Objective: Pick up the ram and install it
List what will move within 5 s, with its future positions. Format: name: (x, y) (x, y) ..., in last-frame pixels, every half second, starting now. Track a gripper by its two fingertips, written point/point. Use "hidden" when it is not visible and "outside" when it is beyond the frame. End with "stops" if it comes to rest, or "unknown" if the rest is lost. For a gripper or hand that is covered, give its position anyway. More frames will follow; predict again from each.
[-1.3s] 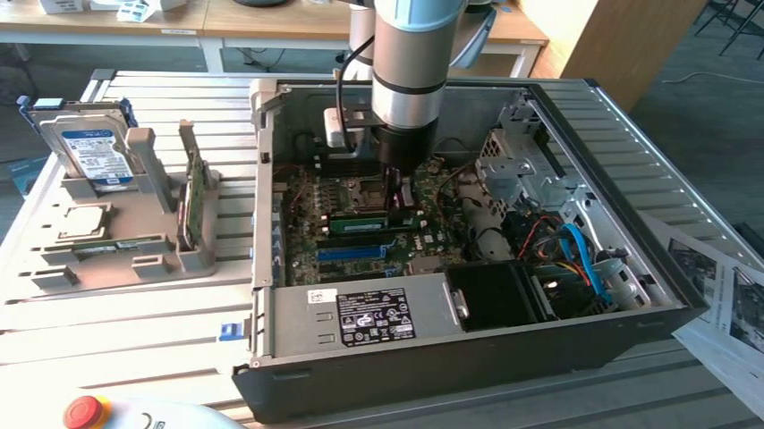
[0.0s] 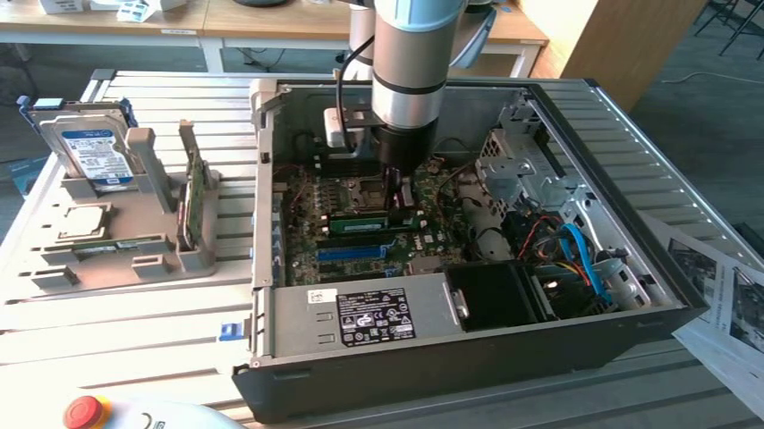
gripper: (389, 211)/(393, 226) (390, 209)/(393, 224) (392, 199)/(395, 213) (394, 188)/(397, 203) (395, 180)/(399, 195) (397, 172)/(401, 187) (398, 165)/(402, 180) (400, 158)/(404, 173) stops

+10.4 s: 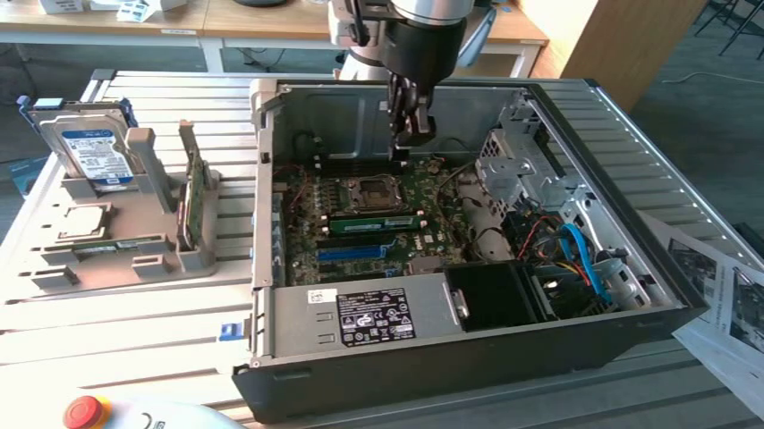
gripper: (397, 159)/(397, 160) (402, 159)/(402, 160) (408, 159)/(408, 159) (413, 159)/(413, 159) (418, 159)/(418, 159) (423, 159)/(423, 159) (423, 159)/(423, 159) (423, 160)/(423, 160) (422, 163)/(422, 163) (421, 167)/(421, 167) (420, 170)/(420, 170)

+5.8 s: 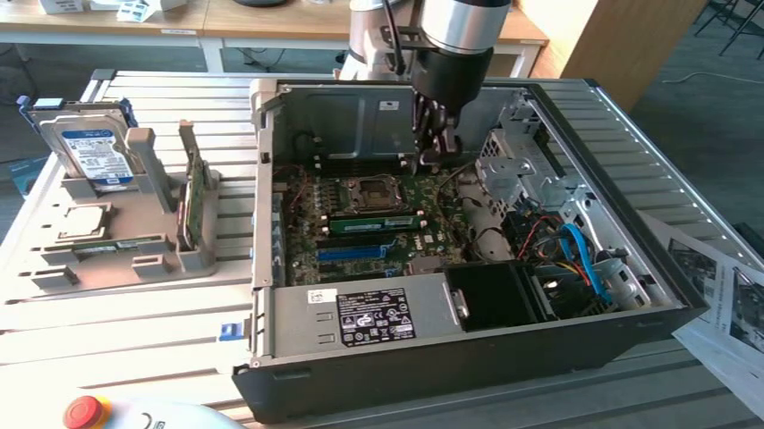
gripper: (419, 174)/(419, 174) (419, 176)/(419, 176) (418, 178)/(418, 178) (418, 180)/(418, 180) (417, 183)/(417, 183) (416, 185)/(416, 185) (416, 188)/(416, 188) (415, 191)/(415, 191) (414, 195)/(414, 195) (413, 199)/(413, 199) (412, 202)/(412, 202)

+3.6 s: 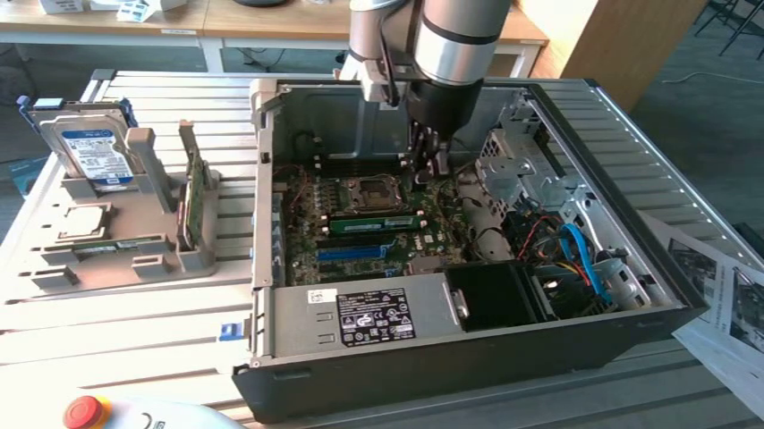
gripper: (415, 192)/(415, 192) (414, 195)/(414, 196) (413, 199)/(413, 199) (412, 203)/(412, 203) (411, 205)/(411, 206) (411, 208)/(411, 208) (410, 211)/(410, 211) (410, 211)/(410, 211) (412, 211)/(412, 211) (416, 211)/(416, 211) (420, 210)/(420, 211)

